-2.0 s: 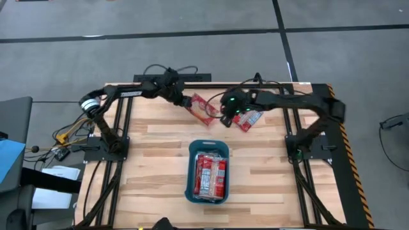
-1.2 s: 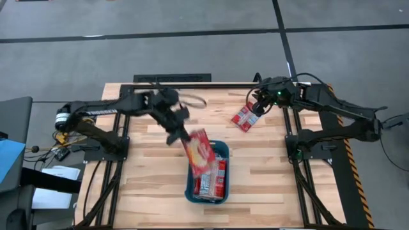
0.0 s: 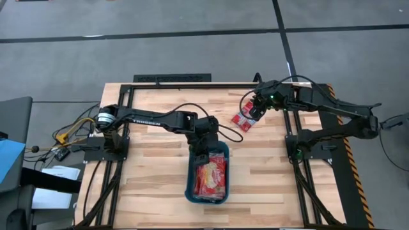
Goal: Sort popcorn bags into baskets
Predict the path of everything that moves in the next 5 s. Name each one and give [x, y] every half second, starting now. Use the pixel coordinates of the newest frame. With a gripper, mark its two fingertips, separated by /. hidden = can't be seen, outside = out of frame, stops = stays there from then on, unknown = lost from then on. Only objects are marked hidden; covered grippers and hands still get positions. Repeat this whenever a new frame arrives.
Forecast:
red popcorn bag with white label: [247, 117] [247, 117] [247, 117] [242, 118] [221, 123] [205, 125] [202, 125] [199, 125] [198, 123] [199, 119] [197, 119]
robot's left gripper: [209, 162]/[209, 163] [212, 156]/[212, 161] [212, 138]/[211, 144] [195, 103]/[196, 109] [185, 109]/[188, 112] [183, 113]/[186, 115] [183, 115]/[189, 118] [190, 125]/[196, 126] [192, 125]/[195, 125] [195, 117]/[195, 117] [196, 101]/[196, 101]
robot's right gripper: [250, 100]/[252, 97] [249, 101]/[251, 98] [248, 109]/[251, 107] [248, 116]/[251, 114] [222, 119]/[225, 117] [213, 120]/[215, 117] [215, 126]/[217, 123] [210, 128]/[212, 125] [208, 126]/[210, 123] [215, 114]/[218, 111] [228, 109]/[231, 105]

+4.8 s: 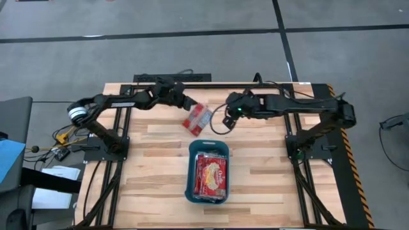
red popcorn bag with white label: [197, 119] [197, 120] [197, 121] [196, 122] [195, 122] [192, 112] [198, 130] [205, 148] [212, 166] [212, 170] [213, 173]
robot's left gripper: [198, 103]/[198, 103] [184, 101]/[186, 102] [180, 106]/[187, 108] [186, 121]/[193, 121] [190, 122]/[192, 122] [190, 109]/[190, 109] [181, 108]/[181, 108] [189, 145]/[189, 145] [206, 165]/[206, 165] [205, 169]/[205, 169] [204, 171]/[207, 171]
robot's right gripper: [225, 108]/[227, 105] [223, 117]/[226, 113] [205, 117]/[207, 114] [201, 123]/[203, 120] [203, 123]/[205, 120] [218, 110]/[220, 107] [247, 96]/[250, 93] [251, 99]/[254, 95] [252, 103]/[255, 99] stops

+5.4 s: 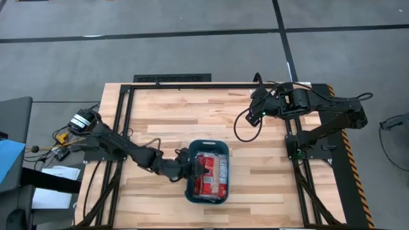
robot's left gripper: [207, 171]/[210, 171] [175, 121]/[174, 124] [134, 102]/[135, 104] [151, 121]/[151, 123] [158, 125]/[159, 127] [159, 140]/[158, 143] stops
robot's right gripper: [252, 103]/[255, 100] [251, 110]/[253, 105] [266, 107]/[268, 103] [270, 113]/[271, 110] [268, 114]/[269, 111] [261, 118]/[262, 115] stops

